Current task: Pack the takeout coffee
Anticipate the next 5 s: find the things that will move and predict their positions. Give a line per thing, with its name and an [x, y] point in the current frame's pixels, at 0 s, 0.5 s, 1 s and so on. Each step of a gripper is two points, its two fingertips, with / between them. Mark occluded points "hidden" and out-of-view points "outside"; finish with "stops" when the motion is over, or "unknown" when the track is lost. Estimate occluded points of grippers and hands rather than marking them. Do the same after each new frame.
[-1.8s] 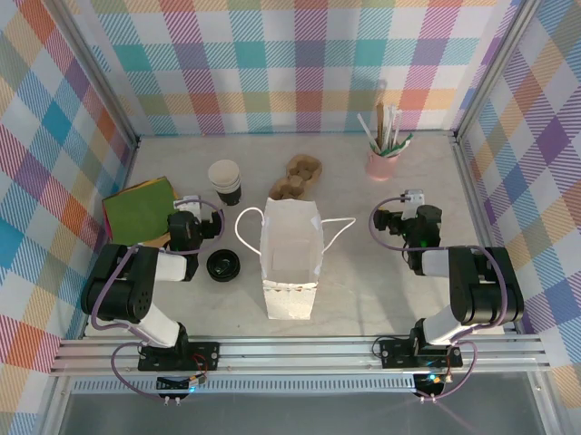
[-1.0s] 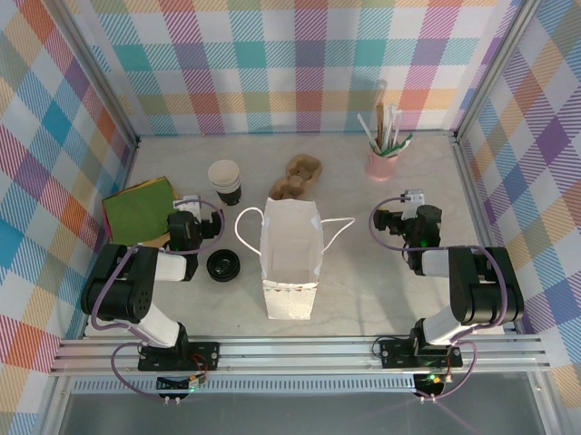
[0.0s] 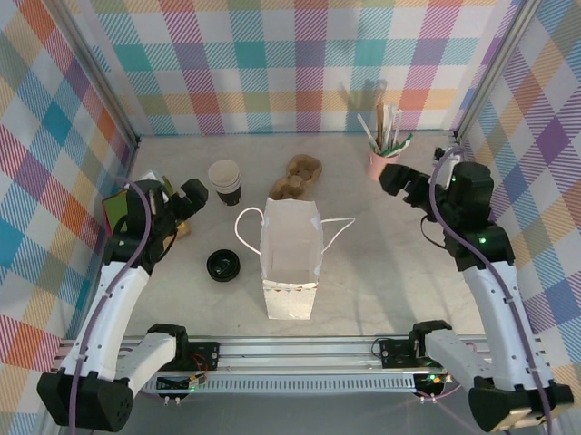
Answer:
white paper bag: [291, 257] [291, 257] [300, 258] [325, 233] [343, 207] [341, 184] [344, 169] stops
robot's left gripper: [173, 207]/[199, 187] [175, 221]/[203, 204] [174, 222]/[203, 206] [175, 223]/[203, 206] [177, 223]/[206, 207] [176, 223]/[205, 206] [176, 223]/[206, 207] [176, 223]/[205, 207] [186, 212]/[211, 198] [201, 187]/[216, 179] [207, 180]/[215, 177]
robot's right gripper: [384, 169]/[412, 179] [312, 221]/[345, 219] [320, 230]/[331, 229] [334, 219]/[335, 219] [364, 178]/[365, 178] [364, 150]/[364, 150] [365, 137]/[367, 138] [354, 134]/[386, 140] [338, 160]/[372, 159] [305, 216]/[336, 206] [304, 218]/[335, 209]

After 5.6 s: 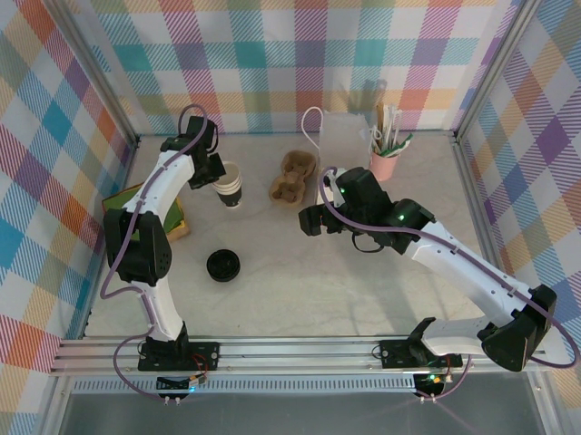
single paper coffee cup: [226, 180] [226, 175] [227, 175] [228, 178] [230, 180] [231, 181] [230, 183] [230, 186] [230, 189] [230, 193] [228, 194]
stack of paper cups: [228, 187] [227, 182] [228, 181] [229, 184] [231, 187] [231, 188] [231, 189] [231, 192] [231, 195] stops
robot's left gripper: [211, 179]/[211, 179] [212, 176]/[212, 176] [209, 164]/[209, 164] [211, 167]/[211, 167] [215, 178]/[215, 178] [215, 178]/[215, 178] [213, 181]/[213, 181] [213, 182]/[213, 182] [213, 188]/[213, 188] stops
robot's right gripper: [304, 217]/[337, 208] [305, 215]/[338, 206] [309, 216]/[341, 208] [309, 216]/[342, 208] [310, 216]/[342, 208] [309, 216]/[342, 208] [309, 216]/[342, 208] [309, 216]/[342, 208] [280, 221]/[309, 213] [243, 213]/[257, 211] [244, 203]/[253, 203]

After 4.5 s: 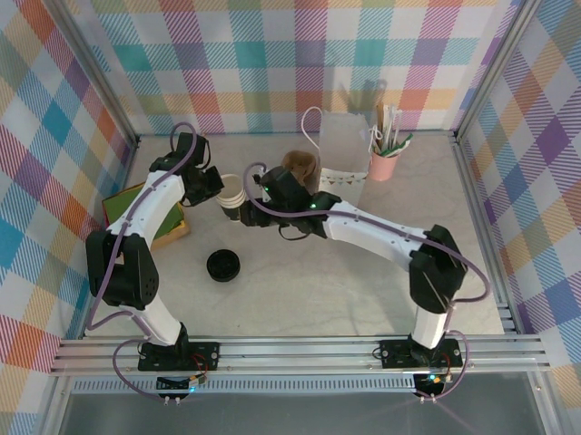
robot's right gripper: [243, 213]/[257, 211] [244, 203]/[253, 203] [240, 195]/[249, 197] [239, 195]/[248, 197] [242, 196]/[251, 198] [241, 194]/[250, 196] [245, 195]/[254, 198] [247, 197]/[255, 200] [243, 185]/[250, 189] stops

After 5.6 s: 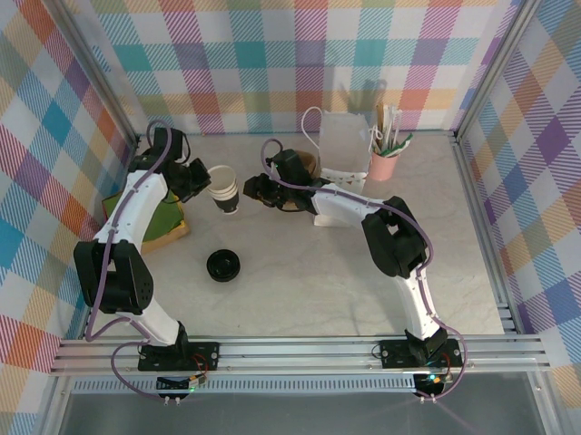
single paper coffee cup: [222, 185] [223, 186] [224, 187] [224, 188] [224, 189] [224, 189] [225, 190] [224, 185] [223, 179] [220, 167] [236, 171]
robot's left gripper: [206, 185]/[206, 185] [207, 187]/[207, 187] [206, 188]/[206, 188] [206, 189]/[206, 189] [206, 190]/[206, 190] [206, 190]/[206, 190] [209, 190]/[209, 190] [213, 188]/[213, 188] [212, 189]/[212, 189] [203, 171]/[203, 171] [218, 176]/[218, 176]
robot's right gripper: [243, 192]/[250, 196] [243, 192]/[250, 196] [240, 190]/[248, 194] [239, 189]/[246, 193] [238, 189]/[245, 193] [237, 188]/[244, 192] [238, 188]/[244, 191] [242, 195]/[249, 199] [245, 193]/[253, 195] [234, 185]/[246, 185] [266, 182]/[284, 178]

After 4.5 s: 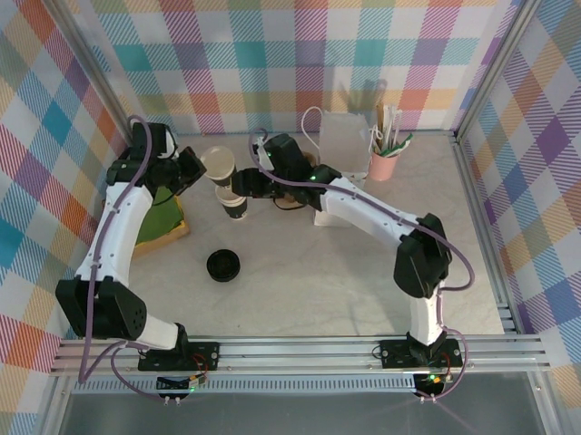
single paper coffee cup: [220, 167] [236, 171] [271, 208] [291, 235] [298, 240] [299, 242] [298, 246] [295, 253] stops
robot's left gripper: [203, 171]/[203, 171] [217, 176]/[217, 176] [253, 208]/[253, 208] [277, 233]/[277, 233] [283, 237]/[283, 237] [284, 239]/[284, 239] [285, 242]/[285, 242] [278, 251]/[278, 251] [257, 249]/[282, 243] [200, 250]/[226, 239] [200, 264]/[214, 258]
robot's right gripper: [234, 185]/[245, 185] [265, 182]/[283, 177] [303, 206]/[334, 193] [306, 214]/[337, 202] [306, 215]/[338, 203] [308, 216]/[339, 204] [309, 222]/[340, 211] [305, 226]/[336, 214] [301, 226]/[331, 215] [291, 233]/[319, 222] [289, 234]/[317, 223]

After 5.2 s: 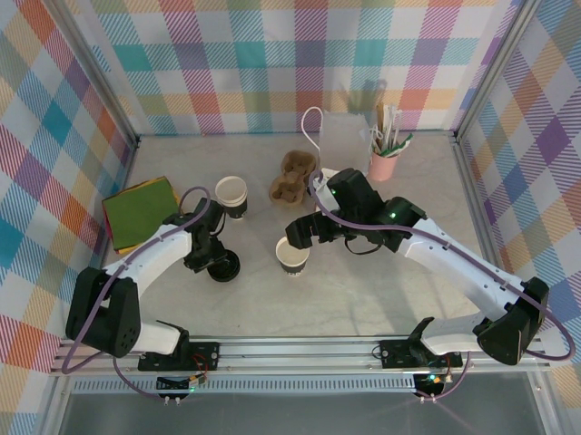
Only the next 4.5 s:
black plastic cup lid: [223, 265] [225, 264] [224, 262] [223, 260] [222, 256] [230, 243] [239, 225] [246, 206] [254, 188] [254, 188]
robot's left gripper: [203, 265]/[215, 260] [207, 268]/[214, 265] [207, 267]/[212, 265] [209, 267]/[210, 267] [208, 266]/[208, 266] [218, 253]/[219, 253] [243, 226]/[244, 225] [257, 203]/[257, 202] [260, 196]/[260, 195] [260, 197]/[260, 196]
robot's right gripper: [289, 235]/[317, 223] [289, 235]/[317, 223] [289, 235]/[317, 223] [289, 235]/[317, 223] [289, 235]/[316, 224] [286, 235]/[314, 225] [281, 222]/[307, 215] [274, 199]/[291, 197] [259, 193]/[271, 197] [256, 189]/[265, 193]

